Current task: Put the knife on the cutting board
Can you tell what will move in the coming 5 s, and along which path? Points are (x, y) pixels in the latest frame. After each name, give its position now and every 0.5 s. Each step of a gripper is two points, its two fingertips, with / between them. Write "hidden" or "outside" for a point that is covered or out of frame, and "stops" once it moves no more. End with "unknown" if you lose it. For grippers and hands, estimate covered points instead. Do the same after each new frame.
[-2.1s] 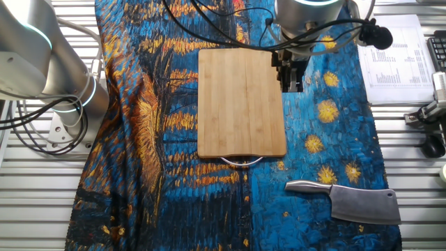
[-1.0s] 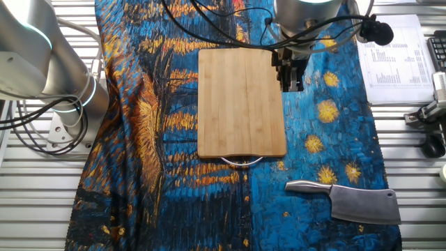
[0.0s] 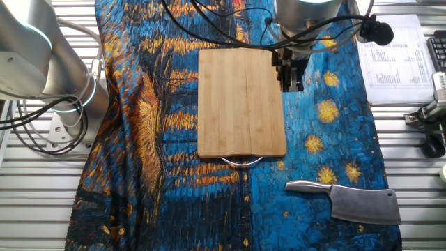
gripper: (285, 88)/(285, 88) (285, 88)/(285, 88) (284, 88)/(284, 88) (285, 88)/(285, 88) (285, 89)/(285, 89) (308, 107)/(308, 107) (332, 140)/(332, 140) (336, 145)/(336, 145) (331, 146)/(331, 146) stops

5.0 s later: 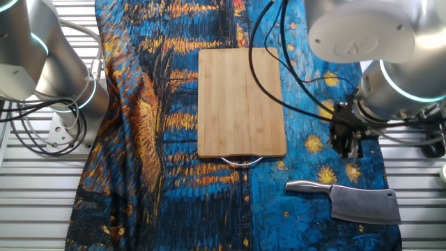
gripper: (331, 145)/(331, 145) (329, 156)/(329, 156) (332, 181)/(332, 181) (327, 182)/(327, 182) (327, 183)/(327, 184) (328, 178)/(332, 191) (327, 176)/(331, 192) (326, 179)/(329, 195) (323, 178)/(327, 196) (321, 176)/(326, 199) (322, 177)/(326, 200)

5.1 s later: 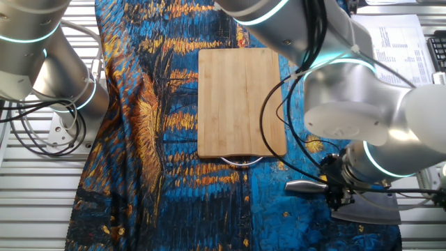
gripper: (322, 177)/(326, 200) (322, 178)/(325, 201) (322, 178)/(325, 201) (324, 180)/(326, 202) (323, 184)/(325, 199) (323, 183)/(324, 198) (323, 184)/(324, 199) (323, 186)/(323, 196) (323, 187)/(324, 195) (324, 186)/(325, 195) (324, 181)/(325, 189)

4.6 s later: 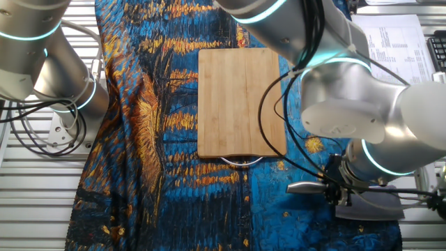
steel cleaver knife: (355, 199) (355, 195) (356, 191) (356, 187) (350, 176) (343, 164) (335, 153) (322, 144) (309, 135) (304, 131) (304, 132)
gripper: (325, 185)/(325, 194) (324, 177)/(324, 186) (324, 175)/(324, 184) (324, 176)/(325, 184) (312, 159)/(313, 168) (304, 145)/(305, 153) (305, 146)/(307, 154) (293, 137)/(294, 146) (275, 122)/(275, 129) stops

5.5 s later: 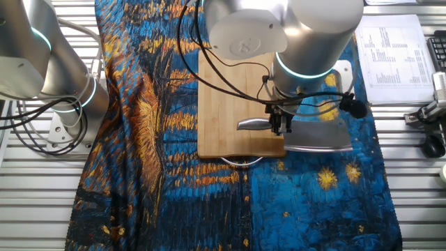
steel cleaver knife: (304, 133) (296, 126) (284, 116) (273, 108) (261, 99) (261, 93) (260, 84) (259, 75) (253, 69) (247, 65) (240, 63)
gripper: (275, 122)/(275, 129) (268, 112)/(267, 119) (258, 102)/(257, 110) (243, 92)/(243, 99) (234, 87)/(234, 94) (233, 84)/(234, 91) (232, 83)/(235, 89) stops

